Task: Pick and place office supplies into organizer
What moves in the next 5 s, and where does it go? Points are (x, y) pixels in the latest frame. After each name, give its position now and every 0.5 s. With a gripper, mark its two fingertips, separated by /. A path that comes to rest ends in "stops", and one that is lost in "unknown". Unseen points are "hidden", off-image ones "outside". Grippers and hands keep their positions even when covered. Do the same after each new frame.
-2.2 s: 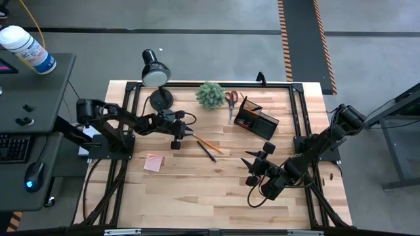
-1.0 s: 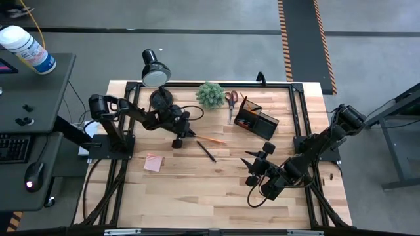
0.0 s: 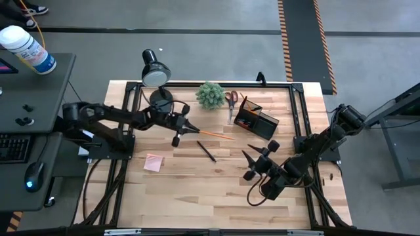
orange pencil: (216, 134) (213, 135) (209, 138) (209, 138) (210, 137) (220, 133) (229, 128) (243, 120) (260, 108) (258, 107) (256, 106)
robot's left gripper: (199, 132)/(199, 132) (197, 131)/(197, 131) (196, 131)/(196, 131) (196, 131)/(196, 131) (196, 131)/(196, 131) (196, 131)/(196, 131) (198, 124)/(197, 130) stops
robot's right gripper: (242, 149)/(247, 144) (227, 151)/(230, 145) (217, 146)/(219, 138) (215, 151)/(216, 143) (215, 151)/(216, 145) (216, 147)/(216, 146) (216, 146)/(216, 145) (246, 113)/(246, 113) (263, 105)/(264, 104) (262, 101)/(263, 101) (260, 98)/(261, 97)

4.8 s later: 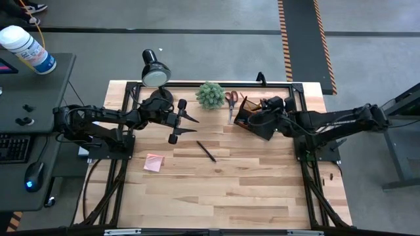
robot's left gripper: (199, 123)/(197, 131) (199, 123)/(197, 131) (199, 125)/(197, 132) (199, 125)/(197, 132) (198, 127)/(196, 134) (196, 135)/(192, 141) stops
robot's right gripper: (261, 99)/(262, 99) (257, 98)/(258, 97) (249, 102)/(252, 100) (243, 102)/(249, 98) (225, 117)/(227, 110) (218, 139)/(221, 132) (214, 149)/(217, 142) (218, 158)/(222, 151) (212, 169)/(215, 162) (215, 165)/(218, 160) (215, 163)/(219, 159)

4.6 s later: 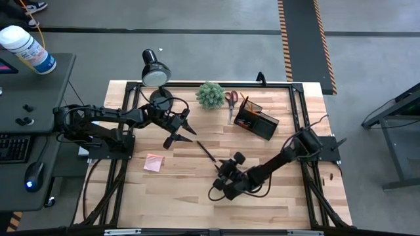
black pen: (206, 151) (206, 151) (206, 151) (205, 152) (201, 157) (203, 154) (225, 143) (252, 125) (254, 115) (254, 112) (252, 105)
robot's right gripper: (215, 165)/(218, 160) (215, 162)/(218, 158) (213, 161)/(216, 157) (209, 161)/(212, 158) (206, 163)/(207, 162) (208, 161)/(209, 160) (232, 149)/(233, 148) (256, 125)/(256, 124) (265, 121)/(266, 120) (264, 115)/(264, 115) (261, 115)/(262, 115)

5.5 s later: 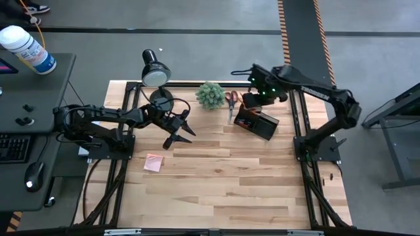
red-handled scissors: (231, 105) (231, 105) (231, 105) (231, 105) (231, 105) (231, 105) (231, 105) (231, 105) (233, 103) (237, 95) (242, 82)
robot's right gripper: (256, 106)/(259, 106) (241, 100)/(245, 98) (229, 88)/(234, 87) (230, 85)/(235, 85) (234, 85)/(239, 84) (234, 91)/(239, 90) (236, 94)/(240, 93) (237, 95)/(237, 95) (239, 94)/(239, 94) (242, 83)/(243, 83) (248, 61)/(249, 61)

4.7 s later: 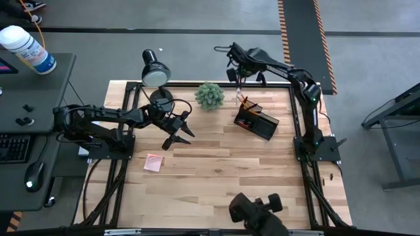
red-handled scissors: (239, 89) (243, 78) (248, 87) (251, 96) (251, 99) (251, 101) (253, 103) stops
robot's left gripper: (194, 137)/(191, 144) (194, 137)/(191, 144) (194, 137)/(191, 144) (194, 138)/(191, 144) (194, 138)/(191, 144) (194, 138)/(191, 144) (194, 138)/(191, 144) (194, 138)/(191, 144) (194, 138)/(191, 144) (186, 146)/(182, 151) (180, 153)/(179, 156)
robot's right gripper: (245, 75)/(245, 75) (249, 59)/(250, 59) (252, 63)/(252, 63) (247, 80)/(248, 80) (258, 80)/(259, 79) (261, 89)/(262, 88) (259, 94)/(261, 94) (253, 96)/(260, 94) (249, 100)/(256, 96) (234, 127)/(237, 119) (234, 131)/(236, 124)

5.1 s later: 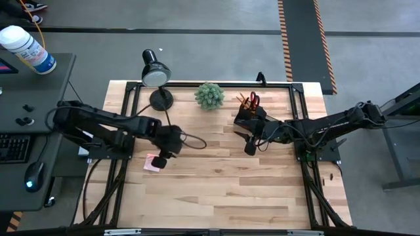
pink sticky note pad: (154, 163) (154, 163) (154, 163) (154, 163) (154, 163) hidden hidden (228, 137) (241, 133) (245, 132) (246, 131)
robot's left gripper: (178, 154)/(176, 157) (163, 152)/(161, 156) (156, 150)/(155, 157) (158, 154)/(157, 161) (156, 155)/(155, 161) (167, 158)/(167, 159) (198, 152)/(198, 152) (224, 142)/(224, 142) (238, 131)/(238, 131) (241, 130)/(241, 130) (241, 130)/(241, 130)
robot's right gripper: (234, 132)/(237, 124) (234, 138)/(236, 130) (234, 139)/(236, 131) (234, 139)/(236, 131) (234, 139)/(236, 132) (236, 144)/(238, 137) (243, 152)/(245, 144) (255, 152)/(258, 145) (255, 147)/(259, 140) (251, 142)/(256, 135) (248, 136)/(252, 130)

